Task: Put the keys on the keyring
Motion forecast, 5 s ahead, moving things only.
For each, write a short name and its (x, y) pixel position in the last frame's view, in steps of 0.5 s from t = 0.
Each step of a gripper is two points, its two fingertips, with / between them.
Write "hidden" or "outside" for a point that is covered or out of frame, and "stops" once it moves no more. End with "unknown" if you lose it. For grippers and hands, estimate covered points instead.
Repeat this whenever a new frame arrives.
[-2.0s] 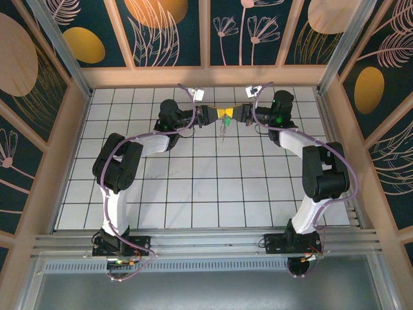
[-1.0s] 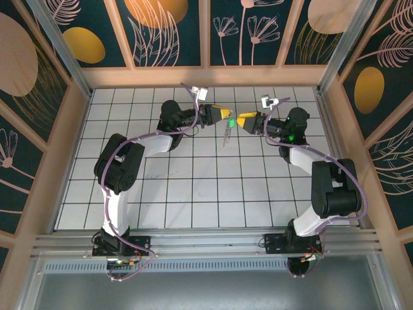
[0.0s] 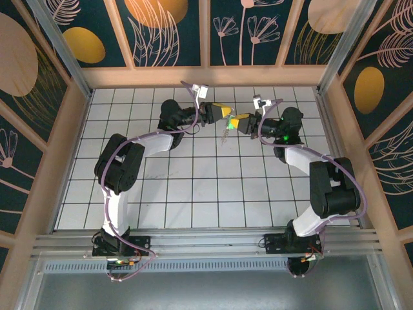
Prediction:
large metal keyring: (226, 129) (223, 129) (222, 126) (221, 122) (219, 119) (218, 119) (216, 118) (216, 117) (214, 115) (217, 118) (221, 122)
key with green tag: (230, 124) (229, 125) (226, 124) (223, 124) (220, 123) (218, 123) (216, 122) (215, 120) (213, 118) (217, 119) (223, 118)
robot's left gripper: (230, 110)/(230, 110) (230, 109)/(230, 109) (229, 109)/(229, 109) (227, 111)/(227, 111) (225, 109)/(225, 109) (223, 108)/(223, 108) (221, 106)/(221, 106) (222, 106)/(222, 106) (218, 102)/(218, 102) (222, 106)/(222, 106) (224, 107)/(224, 107)
robot's right gripper: (232, 120)/(232, 120) (230, 122)/(230, 122) (226, 120)/(226, 120) (228, 122)/(228, 122) (221, 119)/(221, 119) (220, 119)/(220, 119) (217, 118)/(217, 118) (218, 117)/(218, 117) (215, 114)/(215, 114) (219, 118)/(219, 117) (222, 122)/(223, 122)

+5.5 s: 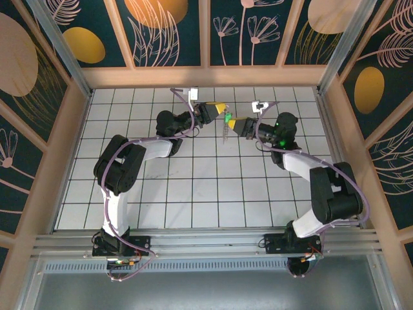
robot's left gripper: (225, 105)/(225, 105) (225, 105)/(225, 105) (226, 106)/(226, 106) (226, 106)/(226, 106) (226, 105)/(226, 105) (225, 104)/(226, 106) (219, 98)/(220, 101) (221, 100)/(223, 102) (222, 105)/(224, 107) stops
robot's right gripper: (229, 122)/(231, 121) (239, 117)/(242, 115) (237, 106)/(239, 105) (231, 104)/(232, 104) (229, 104)/(229, 104) (232, 102)/(232, 102) (231, 99)/(231, 99) (229, 106)/(229, 106) (228, 106)/(228, 106) stops

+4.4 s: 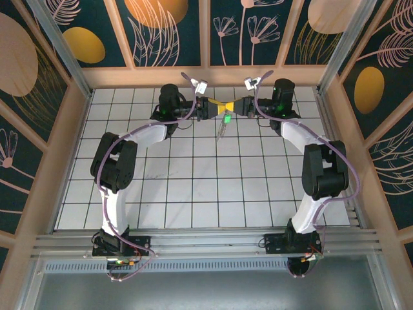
robot's right gripper: (226, 106)/(226, 106) (226, 105)/(226, 105) (226, 102)/(226, 102) (227, 102)/(227, 102) (227, 103)/(227, 103) (226, 103)/(226, 103) (226, 103)/(226, 103) (226, 104)/(226, 104) (226, 104)/(226, 104) (226, 104)/(226, 104) (239, 99)/(240, 99)

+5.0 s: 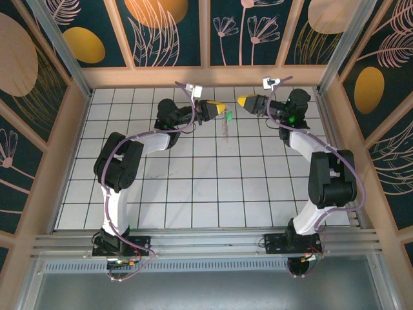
large metal keyring: (226, 125) (219, 118) (220, 115) (221, 119) (217, 118) (215, 118) (217, 118) (219, 118) (221, 118) stops
key with green tag: (229, 116) (224, 110) (223, 109) (222, 111) (221, 110) (220, 109) (222, 110) (223, 110) stops
robot's left gripper: (224, 106)/(224, 106) (219, 99)/(219, 99) (220, 98)/(220, 98) (220, 98)/(220, 98) (220, 98)/(220, 98) (221, 98)/(221, 98) (221, 98)/(221, 98) (222, 98)/(222, 98) (222, 99)/(222, 99) (223, 97)/(223, 98) (226, 100)/(226, 100)
robot's right gripper: (239, 99)/(240, 98) (238, 107)/(239, 105) (230, 105)/(231, 102) (225, 105)/(225, 105) (221, 107)/(221, 107) (226, 114)/(227, 113) (235, 113)/(236, 111) (234, 101)/(236, 98) (226, 100)/(228, 98) stops

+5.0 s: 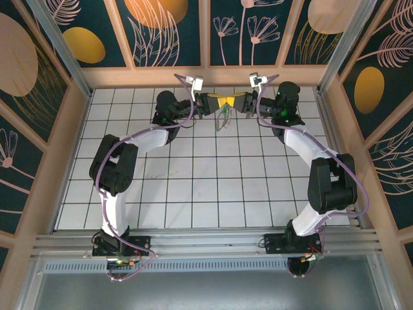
large metal keyring: (223, 118) (224, 120) (229, 122) (228, 124) stops
robot's right gripper: (228, 99)/(228, 99) (228, 100)/(228, 100) (231, 100)/(234, 98) (239, 116)/(243, 114) (231, 121)/(235, 118) (230, 119)/(235, 114) (229, 119)/(234, 114) (229, 119)/(233, 116) stops

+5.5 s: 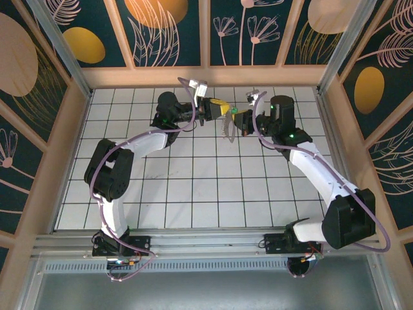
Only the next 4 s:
large metal keyring: (228, 126) (229, 127) (226, 124) (227, 124) (230, 126) (225, 123) (226, 122) (224, 117) (222, 113)
key with green tag: (234, 110) (237, 108) (233, 107) (236, 107) (237, 107) (234, 107) (235, 104) (231, 98) (230, 103)
robot's left gripper: (229, 106)/(229, 106) (229, 107)/(229, 107) (229, 106)/(229, 106) (228, 106)/(228, 106) (230, 107)/(230, 107) (228, 106)/(228, 106) (227, 105)/(228, 107) (209, 102)/(212, 105) (200, 98)/(203, 100)
robot's right gripper: (233, 116)/(233, 116) (238, 112)/(238, 112) (232, 113)/(233, 113) (236, 112)/(236, 112) (236, 112)/(237, 112) (235, 112)/(235, 112) (238, 110)/(238, 110) (237, 106)/(237, 106) (223, 101)/(223, 101)

